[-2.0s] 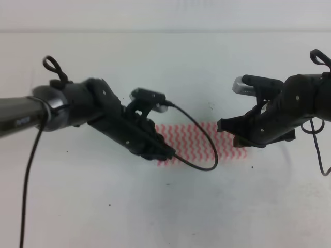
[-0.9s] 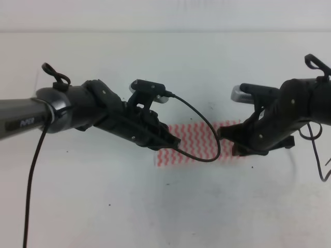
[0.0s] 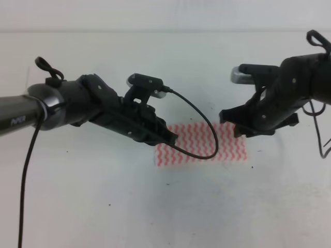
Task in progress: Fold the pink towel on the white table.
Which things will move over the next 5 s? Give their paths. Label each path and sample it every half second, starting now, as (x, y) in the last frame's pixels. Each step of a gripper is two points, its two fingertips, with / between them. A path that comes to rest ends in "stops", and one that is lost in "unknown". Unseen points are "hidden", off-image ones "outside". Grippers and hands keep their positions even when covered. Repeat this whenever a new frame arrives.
pink and white zigzag towel: (200, 144) (200, 144) (200, 144) (200, 144) (200, 144) (200, 144) (200, 144) (197, 143) (194, 142) stops
robot's left gripper: (169, 137)/(169, 137) (169, 135)/(169, 135) (169, 131)/(169, 131) (168, 140)/(168, 140) (168, 147)/(168, 147) (168, 147)/(168, 147) (168, 148)/(168, 148) (168, 149)/(168, 149) (168, 148)/(168, 148) (170, 143)/(170, 143) (165, 142)/(165, 142)
robot's right gripper: (231, 134)/(249, 136) (229, 141)/(250, 144) (227, 144)/(248, 147) (226, 146)/(247, 150) (226, 147)/(247, 151) (230, 152)/(244, 154) (235, 153)/(237, 153) (231, 135)/(232, 135) (221, 125)/(222, 125) stops

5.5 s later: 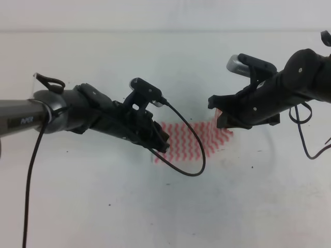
pink and white zigzag towel: (191, 140) (191, 140) (191, 140) (190, 140) (186, 140) (183, 139) (180, 139) stops
robot's left gripper: (167, 136)/(167, 136) (166, 132)/(166, 132) (165, 146)/(165, 146) (165, 153)/(165, 153) (166, 153)/(166, 153) (166, 152)/(166, 153) (167, 151)/(167, 151) (167, 152)/(167, 152) (167, 151)/(167, 151) (168, 151)/(168, 151) (163, 149)/(163, 149)
robot's right gripper: (219, 124)/(219, 124) (219, 124)/(219, 124) (219, 125)/(219, 125) (218, 124)/(218, 124) (208, 123)/(208, 124) (194, 123)/(194, 123) (187, 123)/(188, 123) (184, 125)/(185, 125) stops

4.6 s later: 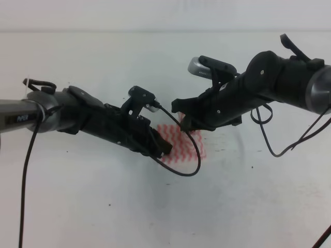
robot's right gripper: (182, 126)/(183, 127) (183, 127)/(183, 127) (183, 127)/(183, 127) (182, 126)/(183, 126) (182, 126)/(182, 126) (181, 127)/(181, 127) (177, 129)/(177, 129) (175, 130)/(176, 130) (174, 131)/(174, 132) stops

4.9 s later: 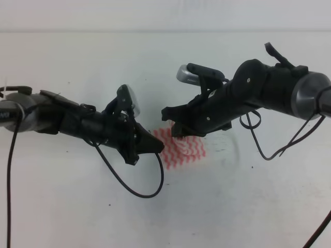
robot's left gripper: (163, 147)/(163, 147) (162, 143)/(162, 143) (160, 142)/(160, 142) (159, 137)/(159, 137) (153, 118)/(153, 118) (143, 105)/(143, 105) (143, 106)/(143, 106) (157, 112)/(157, 112) (168, 131)/(168, 131) (169, 129)/(169, 129) (186, 127)/(186, 127)
robot's right gripper: (173, 133)/(173, 133) (173, 135)/(173, 135) (169, 136)/(175, 138) (165, 139)/(180, 142) (173, 144)/(177, 145) (173, 149)/(174, 149) (171, 159)/(171, 160) (197, 128)/(197, 128) (214, 112)/(214, 112) (214, 109)/(214, 109) (219, 101)/(219, 101)

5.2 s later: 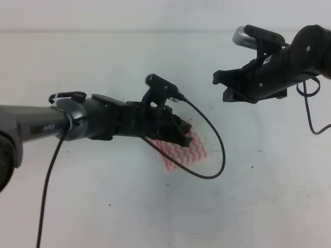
robot's left gripper: (191, 129)/(191, 129) (201, 141)/(201, 141) (199, 142)/(199, 142) (178, 136)/(179, 136) (168, 123)/(168, 123) (164, 132)/(164, 132) (169, 118)/(169, 118) (194, 122)/(194, 122) (199, 129)/(199, 129) (194, 93)/(194, 93) (129, 78)/(130, 78)
robot's right gripper: (223, 99)/(223, 99) (224, 99)/(224, 99) (224, 99)/(224, 99) (224, 99)/(224, 99) (224, 99)/(224, 99) (224, 99)/(224, 99) (224, 98)/(224, 98) (225, 96)/(225, 96) (225, 95)/(225, 95) (234, 78)/(234, 78) (268, 73)/(268, 73)

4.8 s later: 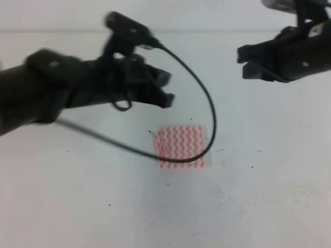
robot's left gripper: (165, 77)/(165, 77) (68, 107)/(68, 107) (21, 188)/(21, 188) (12, 211)/(12, 211) (8, 211)/(8, 211) (7, 210)/(7, 210) (6, 208)/(6, 208) (6, 209)/(6, 209) (4, 208)/(4, 208) outside outside
robot's right gripper: (249, 71)/(249, 71) (313, 95)/(313, 95) outside outside outside outside outside outside stops

